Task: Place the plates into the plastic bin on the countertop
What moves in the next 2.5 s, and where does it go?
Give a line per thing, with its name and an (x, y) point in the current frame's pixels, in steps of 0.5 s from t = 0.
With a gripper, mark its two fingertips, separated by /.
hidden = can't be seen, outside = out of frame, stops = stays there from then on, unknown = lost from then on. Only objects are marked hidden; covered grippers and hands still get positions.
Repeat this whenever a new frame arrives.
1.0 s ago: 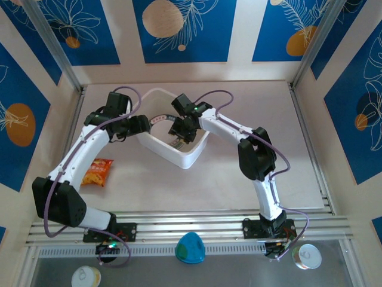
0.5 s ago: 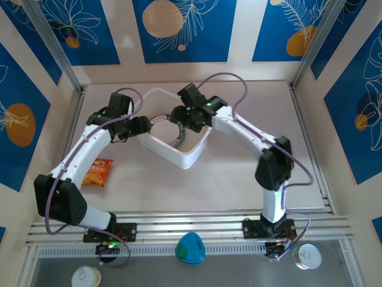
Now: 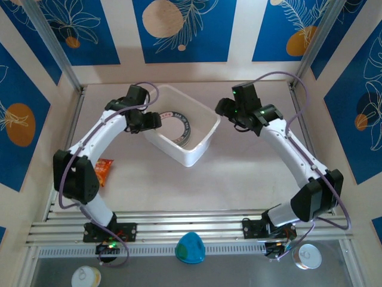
white plastic bin: (179, 124) (185, 122) stops
plate with dark patterned rim: (171, 129) (179, 126) stops
robot's left gripper: (143, 128)/(158, 125) (156, 123)/(171, 121) (135, 111)/(156, 110) (102, 151)/(125, 152) (108, 145)/(129, 144) (112, 139)/(132, 139)
robot's right gripper: (221, 108)/(236, 116) (253, 114)/(267, 123) (260, 121)/(277, 129) (252, 136)/(272, 141) (242, 135)/(261, 136) (241, 134)/(260, 134)

